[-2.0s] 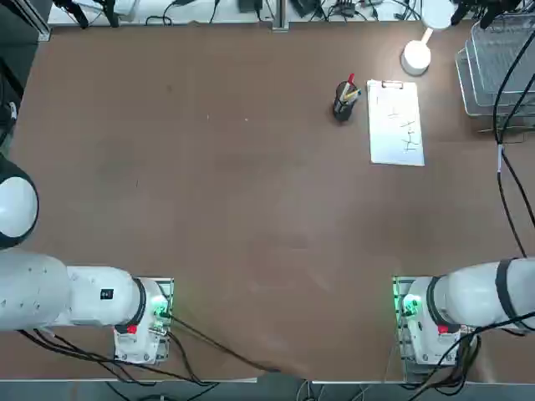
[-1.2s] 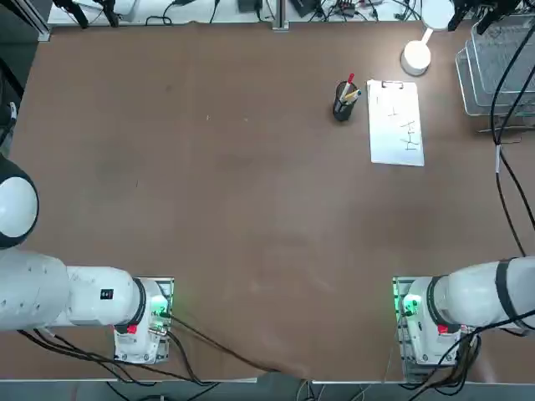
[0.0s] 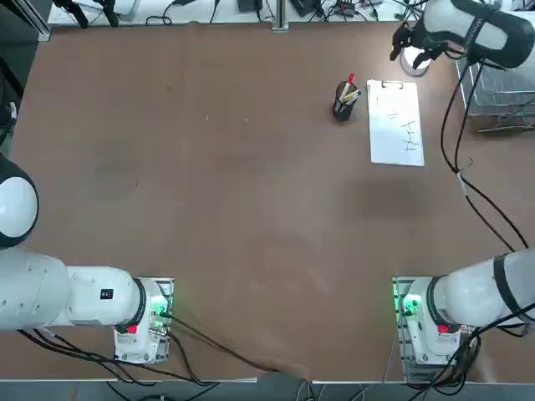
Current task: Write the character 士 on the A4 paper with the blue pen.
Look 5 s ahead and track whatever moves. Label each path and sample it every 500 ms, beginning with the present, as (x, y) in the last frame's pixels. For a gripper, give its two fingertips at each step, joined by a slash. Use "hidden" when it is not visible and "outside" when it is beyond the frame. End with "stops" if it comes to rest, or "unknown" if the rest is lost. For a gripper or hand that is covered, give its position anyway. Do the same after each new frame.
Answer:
right gripper: (392, 59)/(415, 68) (374, 63)/(395, 76) (366, 66)/(384, 81) (360, 76)/(378, 90) (354, 85)/(372, 99) (352, 87)/(369, 102) (350, 89)/(366, 102) (349, 89)/(365, 101) (349, 84)/(363, 94) (349, 93)/(364, 104) (354, 94)/(368, 103)

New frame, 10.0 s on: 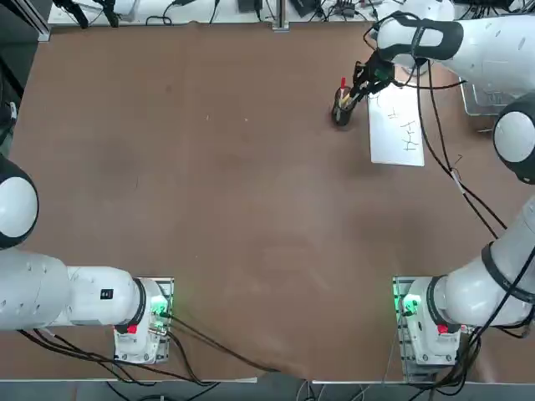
blue pen: (349, 104) (349, 101) (351, 94) (363, 80) (392, 74) (400, 100) (405, 123) (405, 134) (408, 136) stops
right gripper: (351, 96)/(358, 101) (351, 94)/(357, 99) (354, 86)/(361, 91) (367, 71)/(374, 76) (395, 65)/(403, 68) (401, 94)/(409, 95) (405, 119)/(414, 118) (405, 129)/(414, 128) (408, 132)/(416, 131) stops

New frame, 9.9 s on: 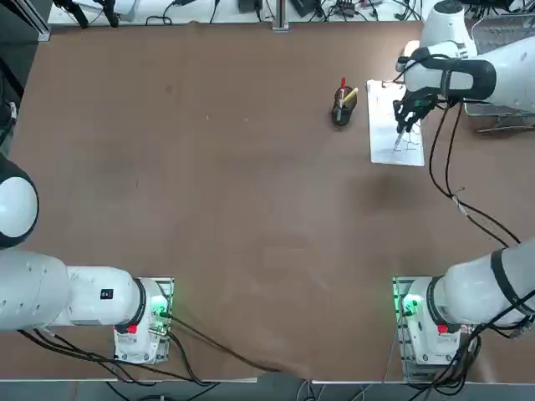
blue pen: (400, 136) (400, 131) (401, 131) (405, 131) (410, 130) (410, 131) (410, 132) (410, 131) (410, 131) (408, 131) (405, 131)
right gripper: (400, 132)/(408, 132) (400, 128)/(408, 127) (401, 128)/(410, 126) (405, 128)/(413, 126) (410, 127)/(419, 126) (410, 128)/(419, 127) (410, 129)/(418, 128) (409, 129)/(417, 127) (409, 129)/(417, 127) (407, 129)/(415, 127) (405, 129)/(412, 127)

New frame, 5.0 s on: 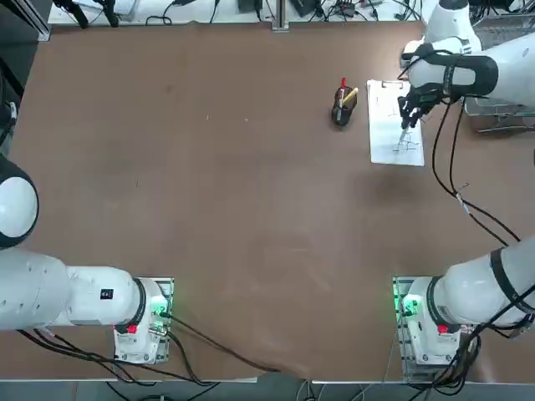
blue pen: (405, 131) (400, 131) (398, 131) (398, 125) (402, 123) (407, 121) (409, 120) (410, 113) (407, 114) (405, 117) (405, 121)
right gripper: (405, 129)/(412, 127) (400, 129)/(409, 127) (397, 128)/(405, 127) (396, 122)/(405, 121) (401, 120)/(409, 118) (406, 119)/(414, 116) (409, 117)/(417, 114) (411, 111)/(418, 106) (408, 112)/(412, 107) (407, 117)/(410, 112) (407, 122)/(411, 117)

